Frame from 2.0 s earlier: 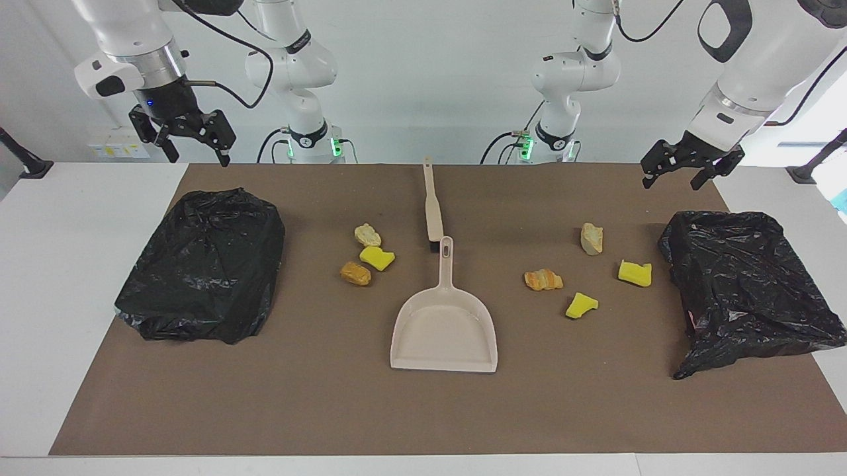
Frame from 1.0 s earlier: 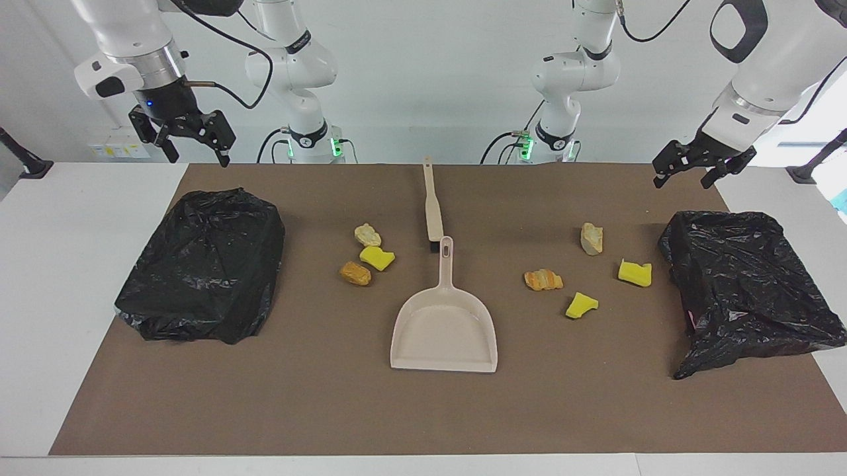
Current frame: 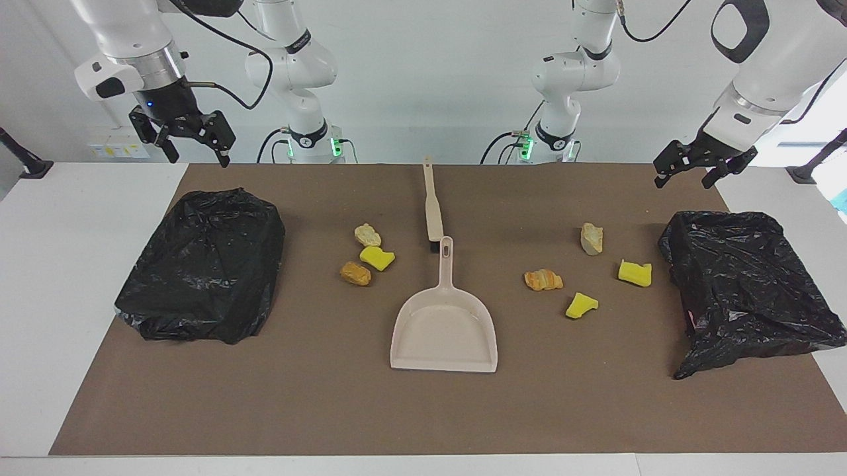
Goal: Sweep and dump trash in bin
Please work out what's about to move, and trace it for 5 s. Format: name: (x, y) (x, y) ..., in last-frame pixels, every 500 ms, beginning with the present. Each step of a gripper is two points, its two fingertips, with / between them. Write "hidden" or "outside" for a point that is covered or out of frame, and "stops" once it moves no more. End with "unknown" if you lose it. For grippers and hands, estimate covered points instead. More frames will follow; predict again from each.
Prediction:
beige hand brush: (433, 212) (433, 212) (433, 212) (433, 212) (433, 212) (433, 212) (433, 212) (433, 212) (433, 212) (433, 212) (465, 205)
robot's left gripper: (662, 184)/(706, 183) (665, 180)/(709, 179) (660, 170)/(705, 170) (585, 149)/(630, 156) (499, 155)/(538, 162) (433, 165)/(467, 170) (411, 170)/(442, 175) (417, 183)/(448, 186) (422, 189)/(437, 190) (435, 189)/(444, 189) (464, 182)/(473, 181)

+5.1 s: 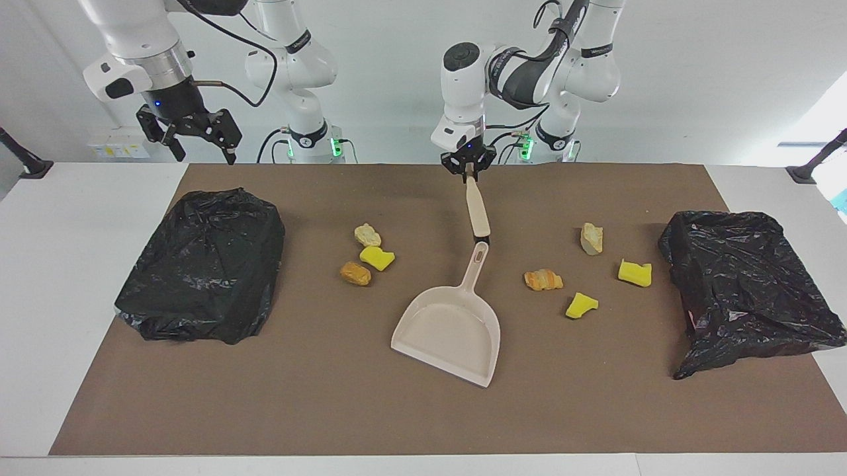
beige dustpan: (451, 327) (452, 326) (456, 323) (459, 319) (459, 319) (459, 319) (459, 319) (459, 319) (455, 322) (442, 306) (431, 270)
beige hand brush: (476, 202) (492, 212) (480, 214) (489, 217) (552, 232) (583, 226) (605, 217) (574, 222) (553, 228) (606, 243) (653, 262)
pale bread chunk: (592, 238) (592, 238) (592, 238) (592, 238) (592, 238) (592, 238) (592, 238) (559, 244) (535, 253) stops
robot's left gripper: (465, 181)/(475, 180) (491, 187)/(501, 187) (472, 183)/(481, 184) (480, 187)/(489, 188) (538, 208)/(547, 206) (593, 199)/(600, 195) (590, 193)/(598, 189) (555, 199)/(563, 196) (536, 201)/(545, 200) (599, 212)/(609, 212) (658, 236)/(669, 237)
robot's right gripper: (183, 158)/(231, 162) (185, 158)/(232, 162) (251, 157)/(295, 163) (273, 163)/(317, 167) (347, 194)/(390, 195) (423, 241)/(461, 243) (438, 255)/(474, 257) (444, 258)/(468, 259) (446, 262)/(459, 262) (405, 255)/(418, 252) (371, 230)/(379, 221)

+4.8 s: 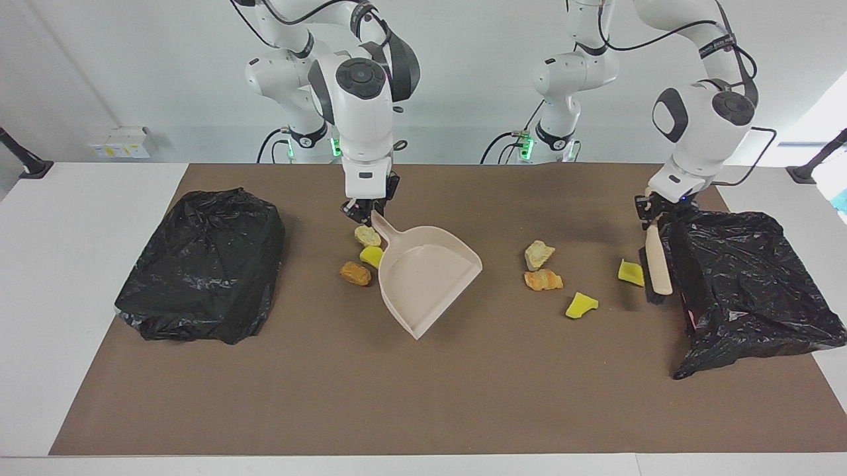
beige dustpan: (423, 271) (449, 268) (467, 262) (478, 258) stops
beige hand brush: (655, 258) (648, 272) (607, 272) (553, 262) (486, 237) (528, 246) (559, 278) (546, 281) (521, 261) (535, 260) (542, 262)
pale bread chunk: (539, 254) (539, 254) (539, 254) (518, 246) (469, 238) (474, 237) stops
orange striped croissant piece: (543, 279) (543, 279) (543, 279) (520, 273) (466, 262) stops
yellow and green sponge piece: (634, 272) (628, 264) (587, 263) (537, 252) (477, 234) (487, 240) stops
yellow sponge wedge: (581, 305) (581, 305) (569, 306) (547, 305) (532, 303) (532, 303) (532, 303) (519, 293) (500, 282) (514, 283) (521, 285)
robot's left gripper: (645, 227)/(655, 228) (643, 243)/(653, 245) (602, 242)/(612, 243) (556, 234)/(566, 235) (492, 206)/(500, 209) (525, 213)/(534, 216) (573, 245)/(583, 248) (561, 259)/(571, 263) (524, 229)/(533, 232) (531, 231)/(540, 234) (542, 234)/(551, 237)
robot's right gripper: (368, 225)/(379, 217) (393, 249)/(398, 238) (423, 243)/(427, 233) stops

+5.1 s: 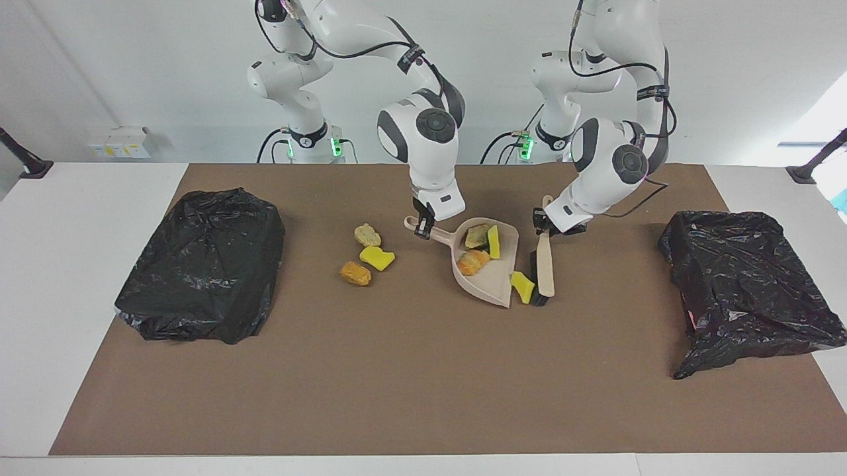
beige dustpan: (479, 258) (479, 258) (479, 258) (478, 258) (468, 256) (412, 244) (310, 239) (206, 234) (181, 235) (180, 230) (201, 201)
beige hand brush: (543, 262) (506, 238) (477, 219) (494, 221) (513, 225) (527, 224) (498, 205) (472, 195) stops
pale bread chunk: (476, 237) (471, 237) (468, 238) (474, 239) (465, 237) (408, 225) (308, 217) (212, 212) (204, 216) (219, 218) (241, 218)
orange striped croissant piece: (472, 263) (470, 262) (468, 262) (469, 260) (459, 259) (399, 248) (294, 241) (192, 235) (185, 241) (208, 254) (217, 258)
yellow and green sponge piece: (491, 242) (489, 240) (487, 238) (486, 238) (479, 237) (424, 226) (325, 218) (226, 217) (224, 233) (239, 243) (241, 244)
yellow sponge wedge: (521, 286) (499, 270) (481, 260) (493, 278) (482, 279) (422, 269) (312, 261) (204, 255) (194, 260) (216, 274) (224, 280)
robot's left gripper: (539, 233)/(548, 235) (504, 209)/(513, 211) (471, 186)/(480, 188) (485, 187)/(494, 188) (505, 193)/(515, 194) (522, 193)/(532, 193) (483, 173)/(493, 172) (463, 172)/(472, 171) (463, 176)/(475, 175) (462, 185)/(494, 182) (508, 196)/(544, 197)
robot's right gripper: (426, 238)/(429, 229) (426, 238)/(429, 229) (425, 238)/(429, 229) (425, 238)/(429, 229) (416, 236)/(420, 226) (354, 219)/(359, 208) (233, 208)/(243, 197) (130, 193)/(142, 183) (93, 194)/(104, 184) (106, 201)/(113, 189) (111, 149)/(121, 138)

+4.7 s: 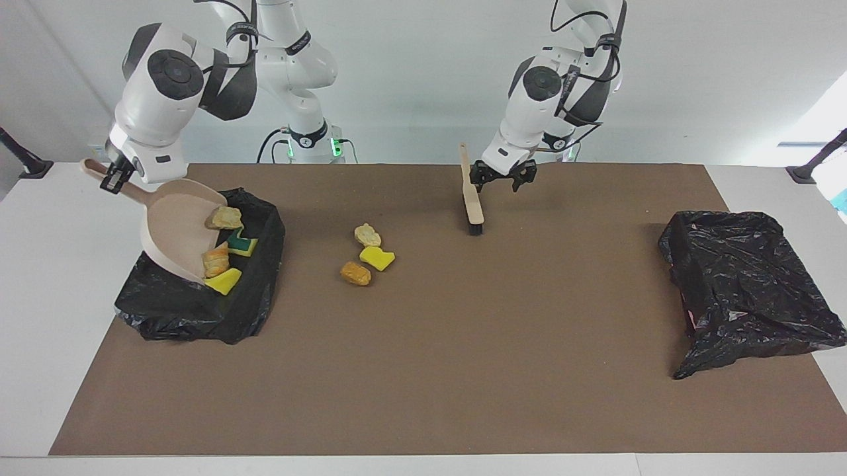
beige dustpan: (181, 226) (214, 184) (326, 216) (423, 277) (481, 303) (489, 319) stops
pale bread chunk: (225, 217) (251, 219) stops
robot's left gripper: (478, 190)/(511, 189) (532, 201)/(571, 204) (608, 214)/(650, 216) (644, 204)/(685, 202) (643, 197)/(685, 197) (644, 197)/(687, 196) (645, 194)/(687, 194) (645, 183)/(689, 185) (641, 176)/(687, 179) (633, 177)/(679, 182) (588, 195)/(633, 204)
robot's right gripper: (108, 190)/(115, 178) (151, 132)/(162, 122) (276, 155)/(289, 148) (394, 220)/(407, 216) (465, 241)/(477, 239) (471, 260)/(483, 259) (466, 268)/(492, 265) (452, 231)/(491, 226) (449, 171)/(484, 163) (452, 165)/(482, 156) (452, 170)/(482, 163)

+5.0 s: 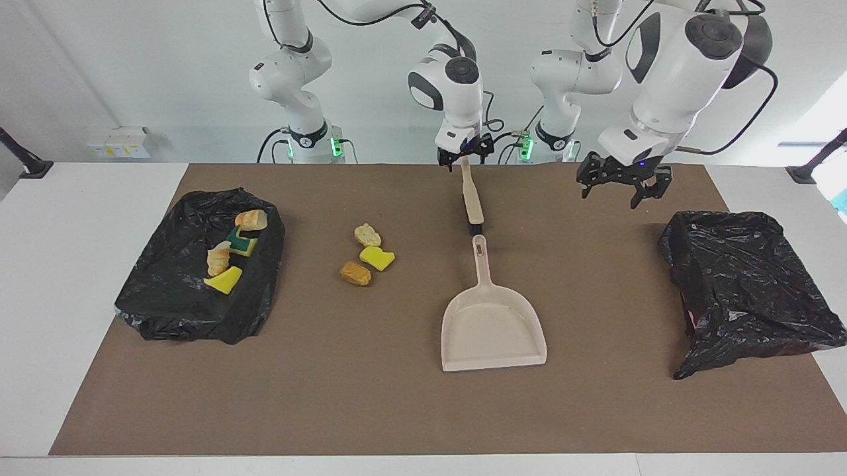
beige dustpan: (492, 324) (492, 324) (492, 324) (492, 324) (492, 324) (495, 326) (500, 322) (483, 296) (463, 266) (449, 252) (441, 252)
beige hand brush: (471, 197) (471, 197) (475, 196) (467, 189) (440, 182) (389, 182) (326, 209) (326, 234) (339, 241) (365, 236) (396, 232)
pale bread chunk: (368, 235) (368, 235) (368, 235) (368, 235) (368, 235) (368, 235) (368, 235) (368, 235) (369, 235) (384, 235) (418, 232)
yellow sponge piece: (377, 258) (377, 258) (377, 258) (377, 258) (377, 258) (377, 258) (377, 258) (377, 258) (382, 255) (395, 253) (423, 249)
golden brown nugget: (355, 274) (355, 274) (355, 274) (355, 274) (355, 274) (355, 274) (355, 274) (356, 274) (365, 271) (388, 273) (406, 282)
robot's left gripper: (590, 194)/(635, 203) (543, 226)/(585, 238) (497, 249)/(535, 256) (470, 255)/(507, 258) (470, 266)/(488, 267) (480, 266)/(492, 268) (519, 261)/(531, 267) (528, 258)/(536, 269) (515, 240)/(519, 250) (496, 224)/(501, 233) (488, 223)/(493, 231)
robot's right gripper: (452, 170)/(482, 163) (455, 169)/(477, 164) (463, 167)/(471, 165) (454, 160)/(462, 158) (427, 150)/(437, 149) (385, 145)/(396, 144) (316, 170)/(327, 169) (308, 209)/(319, 207) (331, 205)/(340, 203) (351, 203)/(360, 201) (393, 196)/(402, 194)

